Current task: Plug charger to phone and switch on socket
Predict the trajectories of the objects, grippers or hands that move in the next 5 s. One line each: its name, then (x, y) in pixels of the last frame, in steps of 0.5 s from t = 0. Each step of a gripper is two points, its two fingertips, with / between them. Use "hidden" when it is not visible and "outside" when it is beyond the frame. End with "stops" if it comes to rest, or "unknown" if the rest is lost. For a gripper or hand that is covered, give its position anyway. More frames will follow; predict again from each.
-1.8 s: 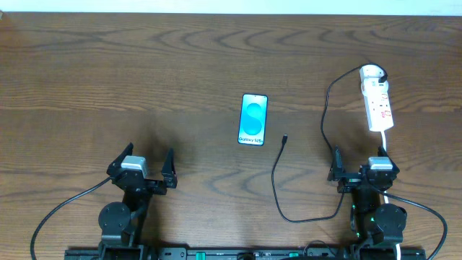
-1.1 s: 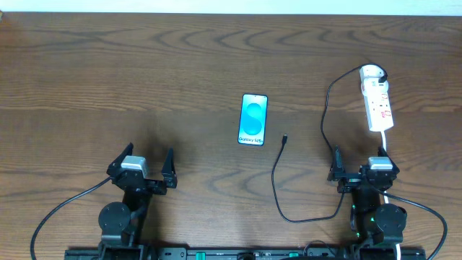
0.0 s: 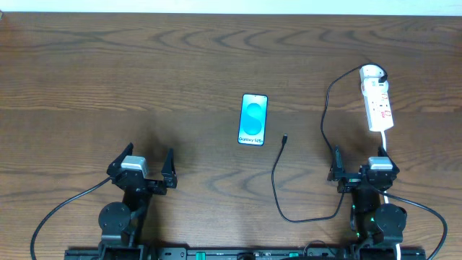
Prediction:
robot's left gripper: (133, 145)/(170, 150) (146, 145)/(180, 154) (128, 124)/(168, 132) (151, 104)/(187, 101) (178, 99)/(216, 99) (218, 105)/(254, 104) (230, 118)/(263, 117) (238, 110)/(270, 110) (239, 116)/(271, 118) stops

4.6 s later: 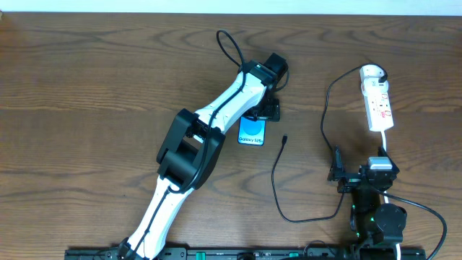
Galaxy phone with blue screen: (253, 120) (253, 120) (253, 120) (252, 120) (252, 121) (249, 125) (243, 128) stops
robot's left gripper: (239, 118)/(270, 119) (239, 119)/(269, 120) (239, 119)/(269, 120) (240, 120)/(267, 121) (240, 120)/(266, 122) (238, 124)/(263, 125) (232, 129)/(258, 127) (228, 124)/(260, 123) (228, 130)/(259, 130) (231, 131)/(256, 130) (230, 132)/(254, 132)

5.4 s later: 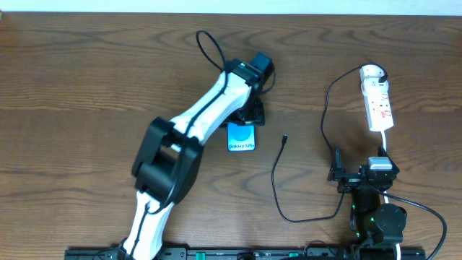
Galaxy phone with blue screen: (240, 124) (254, 113) (249, 89) (243, 76) stops
robot's left gripper: (231, 125)/(255, 124) (248, 114)/(271, 104) (254, 97)/(265, 75) (240, 87)/(246, 59) stops
robot's right gripper: (338, 146)/(379, 147) (338, 146)/(379, 147) (338, 146)/(379, 147) (338, 146)/(379, 147) (338, 146)/(379, 147) (338, 146)/(379, 147) (325, 155)/(358, 136) (320, 143)/(357, 135) (309, 135)/(342, 129) (297, 141)/(325, 130) (298, 139)/(326, 131)

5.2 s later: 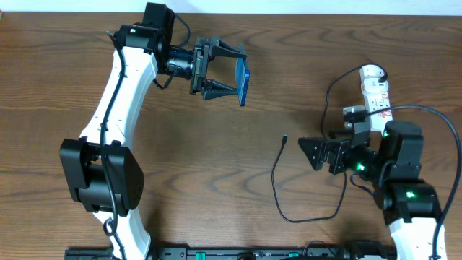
Galaxy phone with blue screen: (243, 74) (243, 74) (243, 74) (240, 74) (239, 74) (239, 74) (238, 74) (237, 74) (240, 69) (255, 67) (245, 69)
robot's right gripper: (299, 139)/(328, 133) (276, 134)/(310, 121) (247, 110)/(286, 96) (235, 91)/(276, 87) (234, 84)/(261, 85) (231, 78)/(251, 79) (239, 79)/(250, 80) (243, 80)/(244, 81) (246, 75)/(246, 75) (259, 70)/(259, 70) (251, 72)/(251, 72)

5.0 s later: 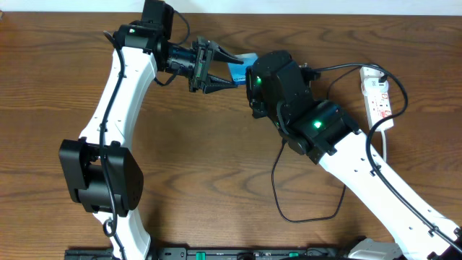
Galaxy phone with blue screen: (245, 69) (245, 70) (244, 71) (242, 72) (240, 72) (240, 68) (234, 66) (230, 71) stops
robot's left gripper: (237, 82)/(243, 62) (238, 79)/(243, 62) (239, 79)/(244, 61) (240, 76)/(243, 64) (241, 71)/(242, 69) (240, 66)/(240, 65) (233, 66)/(234, 65) (228, 71)/(229, 70) stops
robot's right gripper: (251, 72)/(251, 72) (255, 74)/(255, 74) (254, 74)/(254, 74) (249, 77)/(249, 77) (250, 68)/(249, 81) (261, 46)/(272, 82) (313, 92)/(348, 114) (282, 122)/(317, 131) (273, 137)/(304, 144) (276, 142)/(294, 148) (275, 142)/(287, 147)

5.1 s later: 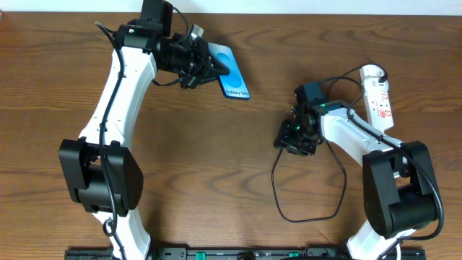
Galaxy phone with blue screen: (229, 72) (229, 72) (229, 72) (229, 72) (236, 58) (245, 43) (254, 30) (262, 30) (268, 33) stops
black charger cable: (320, 155) (320, 155) (320, 155) (320, 155) (320, 152) (317, 148) (313, 141) (306, 134) (301, 127) (299, 125) (297, 124)
robot's left gripper: (228, 71)/(229, 70) (228, 71)/(229, 70) (228, 71)/(229, 70) (228, 71)/(229, 70) (229, 70)/(230, 69) (244, 45)/(244, 44) (251, 28)/(252, 28) (263, 33)/(263, 33) (266, 36)/(267, 36) stops
robot's right gripper: (274, 142)/(286, 147) (277, 141)/(286, 145) (279, 142)/(285, 144) (280, 142)/(283, 143) (280, 141)/(280, 141) (272, 123)/(272, 123) (275, 115)/(275, 115) (265, 107)/(265, 107) (265, 95)/(265, 95) (264, 93)/(264, 93) (260, 93)/(260, 93)

